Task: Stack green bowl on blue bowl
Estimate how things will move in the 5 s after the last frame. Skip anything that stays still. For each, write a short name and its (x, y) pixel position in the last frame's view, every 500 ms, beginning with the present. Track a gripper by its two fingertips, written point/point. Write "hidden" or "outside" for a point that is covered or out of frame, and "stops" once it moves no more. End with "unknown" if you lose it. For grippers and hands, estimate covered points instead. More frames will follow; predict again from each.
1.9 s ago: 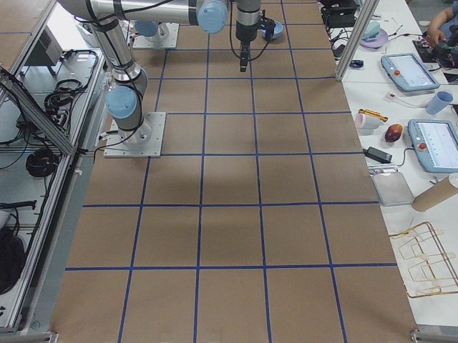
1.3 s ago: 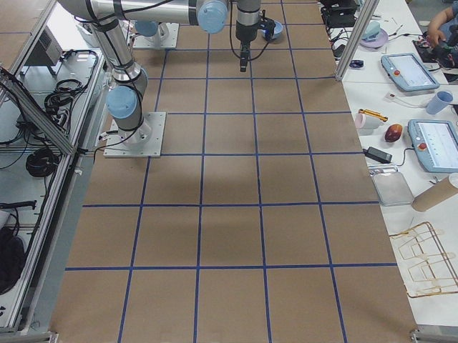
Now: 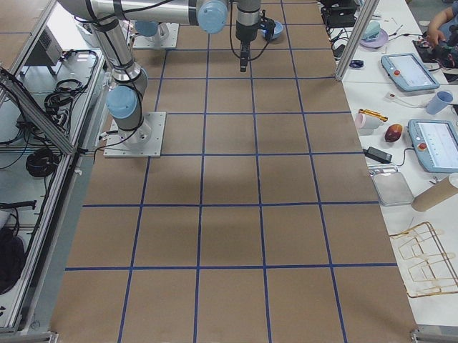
robot's left gripper: outside outside outside outside outside outside outside outside/(214, 0) outside/(214, 3) (214, 1)/(214, 4) (214, 4)/(214, 4)

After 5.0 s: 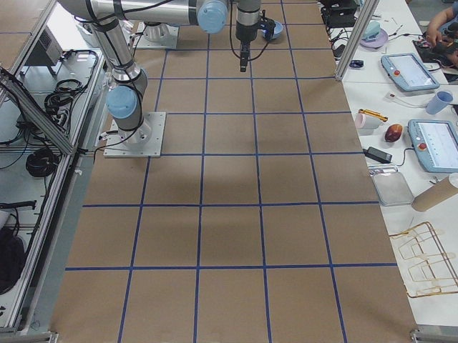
green bowl: hidden hidden hidden hidden hidden hidden hidden (270, 6) (273, 10) (276, 14) (277, 16)
robot's left gripper: (214, 4)/(214, 4) (214, 4)/(214, 4) (214, 3)/(214, 4) (215, 0)/(215, 1) outside outside (250, 1)/(250, 1) (259, 8)/(260, 9) (265, 15)/(266, 15) (268, 17)/(268, 17) (268, 18)/(268, 18)

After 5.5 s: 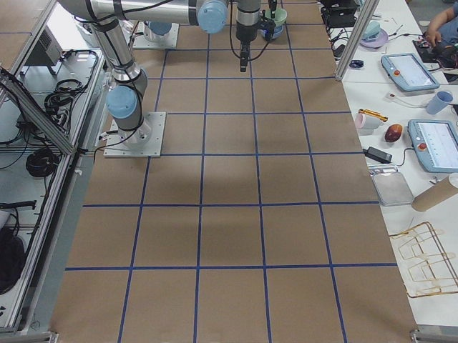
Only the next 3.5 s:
robot's left gripper: (267, 18)/(267, 19) (267, 19)/(267, 19) (266, 16)/(269, 17) (265, 5)/(268, 8) outside outside outside outside

